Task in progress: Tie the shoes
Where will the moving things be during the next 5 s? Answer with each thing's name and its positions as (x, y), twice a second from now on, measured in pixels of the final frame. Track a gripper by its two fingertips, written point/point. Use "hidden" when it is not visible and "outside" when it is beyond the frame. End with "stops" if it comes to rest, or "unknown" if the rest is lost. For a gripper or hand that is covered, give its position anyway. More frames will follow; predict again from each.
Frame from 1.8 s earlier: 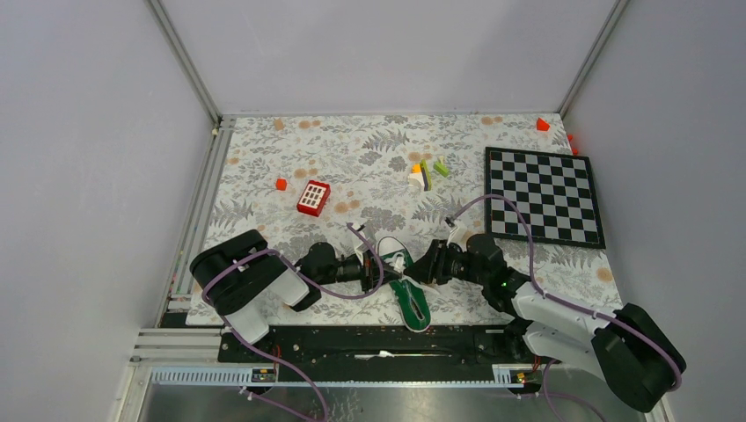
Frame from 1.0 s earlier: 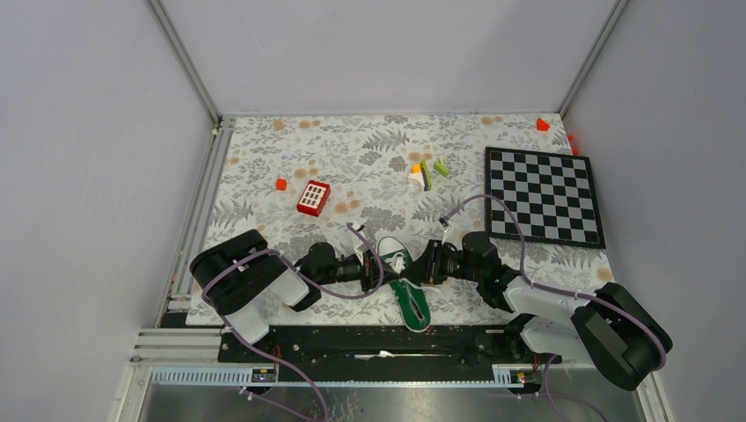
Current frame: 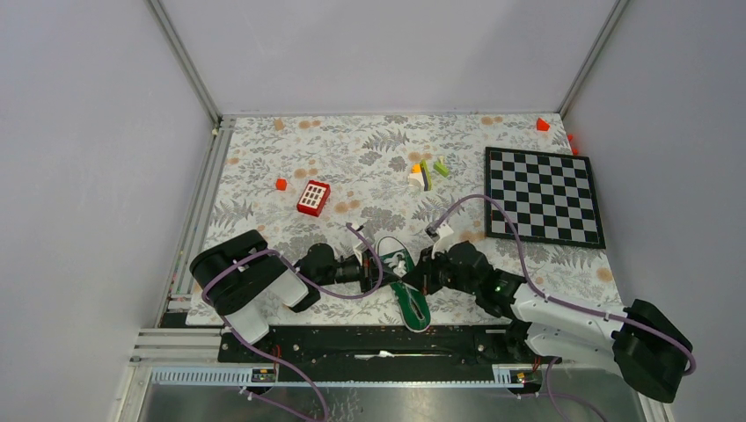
robot's right gripper: (403, 278)/(403, 278) (404, 271)/(404, 271) (403, 269)/(408, 267) (400, 267)/(407, 265) (401, 266)/(414, 262) (400, 266)/(415, 262) (401, 266)/(415, 262) (403, 270)/(416, 266) (408, 270)/(418, 267) (421, 263)/(427, 263) (410, 262)/(414, 263)

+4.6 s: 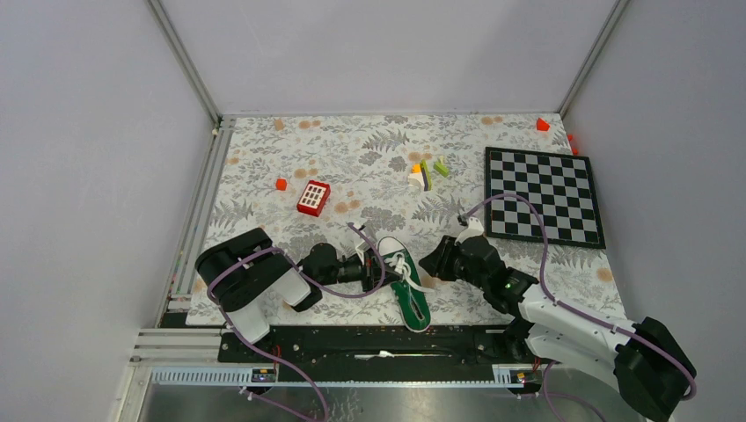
robot's left gripper: (403, 276)/(403, 276) (403, 275)/(403, 276) (404, 275)/(404, 275) (404, 275)/(404, 276) (404, 276)/(404, 276) (404, 276)/(404, 276) (404, 276)/(404, 276) (406, 277)/(406, 277) (406, 276)/(407, 277) (402, 273)/(405, 283) (391, 259)/(403, 283)
robot's right gripper: (420, 261)/(425, 262) (407, 263)/(411, 264) (407, 267)/(410, 268) (405, 271)/(408, 272) (402, 269)/(405, 270) (401, 269)/(401, 269) (405, 267)/(405, 267) (403, 269)/(403, 269) stops

